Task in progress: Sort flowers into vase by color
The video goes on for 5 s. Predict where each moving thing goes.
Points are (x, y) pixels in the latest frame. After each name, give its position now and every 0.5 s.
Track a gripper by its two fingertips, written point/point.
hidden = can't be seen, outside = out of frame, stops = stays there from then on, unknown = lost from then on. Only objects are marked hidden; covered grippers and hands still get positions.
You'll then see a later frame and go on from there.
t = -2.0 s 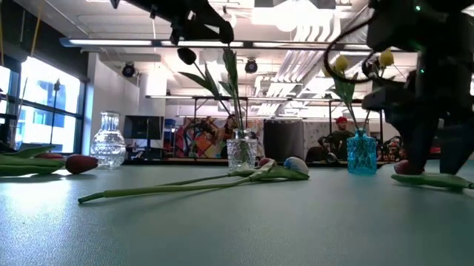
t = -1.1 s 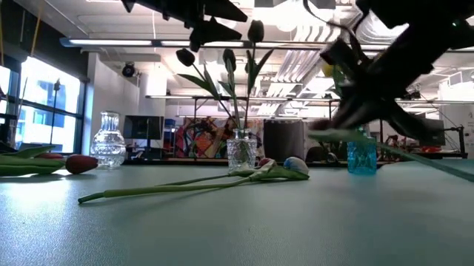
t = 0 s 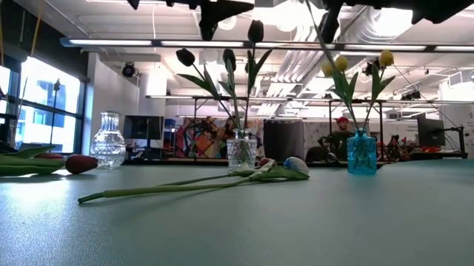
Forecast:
red tulip: (307, 3) (268, 13) (258, 6) (240, 2) (202, 23) (159, 51) (124, 75) (124, 87) (124, 92) stops
robot's left gripper: (253, 5)/outside (265, 0)/outside (260, 6)/outside outside (171, 20)/(171, 20) (133, 43)/(133, 43) (128, 65)/(128, 65) (123, 74)/(132, 71) (125, 75)/(134, 71) (122, 70)/(130, 67) (122, 71)/(131, 66)
robot's right gripper: outside outside outside outside outside/(295, 12) (285, 9)/(291, 21) (287, 13)/(293, 26) (326, 67)/(337, 74) (340, 119)/(352, 127) (374, 158)/(391, 167) (372, 174)/(388, 183)

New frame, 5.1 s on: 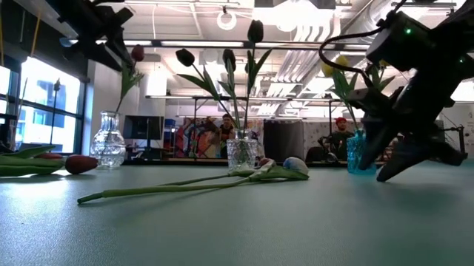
robot's left gripper: (123, 70)/(132, 65) (140, 57)/(145, 52) (126, 58)/(128, 55) (101, 68)/(103, 65) (103, 67)/(105, 65) (105, 66)/(108, 63) (107, 63)/(110, 61) (112, 53)/(114, 51) (111, 56)/(115, 53) (116, 42)/(119, 39) (117, 40)/(120, 37)
robot's right gripper: (366, 174)/(382, 184) (360, 165)/(375, 178) (345, 162)/(358, 177) (335, 167)/(349, 181) (332, 166)/(345, 180) (331, 164)/(345, 179) (330, 163)/(344, 178) (330, 163)/(343, 177) (330, 163)/(344, 178) (323, 154)/(336, 170) (319, 151)/(332, 167)

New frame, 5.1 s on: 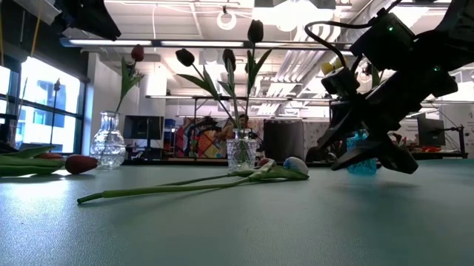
red tulip: (19, 168) (19, 168) (19, 168) (19, 168) (19, 168) (19, 168) (14, 168) (11, 169) (33, 149) (66, 117) (95, 87)
red tulip: (9, 160) (9, 160) (9, 160) (9, 160) (9, 160) (9, 160) (7, 161) (6, 163) (22, 149) (55, 122) (91, 93)
robot's left gripper: (117, 40)/(120, 37) (123, 20)/(129, 13) (114, 9)/(120, 2) (57, 65)/(61, 57) (97, 138)/(104, 133) (59, 150)/(67, 148) (33, 156)/(38, 157) (11, 176)/(14, 176) (37, 161)/(37, 161) (113, 112)/(113, 112) (158, 40)/(158, 40)
robot's right gripper: (319, 151)/(332, 167) (314, 145)/(326, 161) (291, 102)/(297, 121) (291, 106)/(297, 125) (288, 96)/(293, 115) (313, 139)/(323, 156) (314, 140)/(324, 157) (313, 142)/(323, 158) (317, 142)/(327, 159) (317, 142)/(327, 159) (322, 143)/(332, 160)

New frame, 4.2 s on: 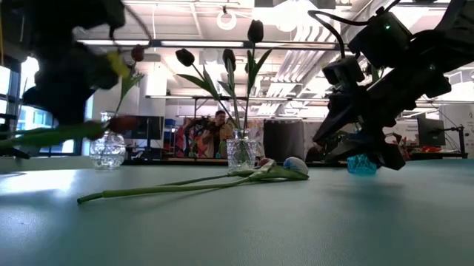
red tulip: (48, 135) (78, 105) (107, 75) (131, 61) (132, 114) (133, 167) (133, 167) (133, 167) (133, 164) (133, 158) (136, 104)
red tulip: (33, 139) (70, 110) (106, 82) (135, 70) (138, 123) (141, 176) stops
robot's left gripper: (76, 140)/(76, 140) (137, 83)/(137, 83) (156, 34)/(156, 34) (153, 41)/(153, 40) (145, 82)/(148, 78) (119, 112)/(124, 107) (101, 149)/(106, 145) (125, 159)/(125, 156) (123, 183)/(122, 182) (130, 175)/(130, 175) (160, 109)/(160, 109)
robot's right gripper: (316, 142)/(326, 159) (319, 143)/(329, 160) (327, 143)/(336, 161) (329, 147)/(339, 165) (328, 149)/(339, 166) (328, 149)/(340, 167) (332, 159)/(345, 175) (335, 159)/(347, 175) (339, 160)/(352, 176) (340, 160)/(352, 176) (342, 164)/(355, 180)

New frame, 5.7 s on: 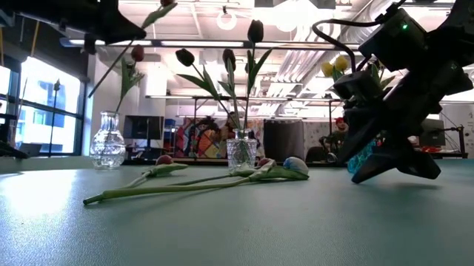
red tulip: (138, 35) (119, 30) (114, 41) (116, 57) (119, 72) (123, 83) (126, 90) stops
robot's left gripper: (146, 35)/(146, 35) (127, 26)/(127, 26) (120, 39)/(120, 39) (126, 51)/(126, 51) (128, 58)/(129, 58) (130, 62)/(136, 57) (133, 70)/(143, 66) (123, 69)/(132, 64) (108, 82)/(116, 76) (114, 87)/(120, 79) (136, 129)/(143, 121)

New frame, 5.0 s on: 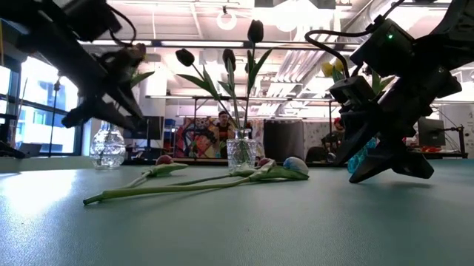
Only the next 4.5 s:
red tulip: (141, 177) (141, 177) (149, 177) (130, 160) (136, 99) (124, 46) (100, 25) (116, 41) (116, 74) (113, 84)
robot's left gripper: (136, 129)/(143, 121) (152, 169)/(161, 163) (165, 180)/(173, 174) (175, 166)/(175, 166) (181, 60)/(181, 60) (132, 5)/(132, 5) outside (128, 6)/(128, 6) (124, 44)/(124, 44) (119, 69)/(128, 65)
robot's right gripper: (340, 167)/(354, 182) (341, 168)/(354, 182) (343, 168)/(356, 183) (344, 168)/(357, 183) (350, 171)/(362, 186) (351, 172)/(363, 186) (348, 171)/(360, 186) (346, 171)/(358, 185) stops

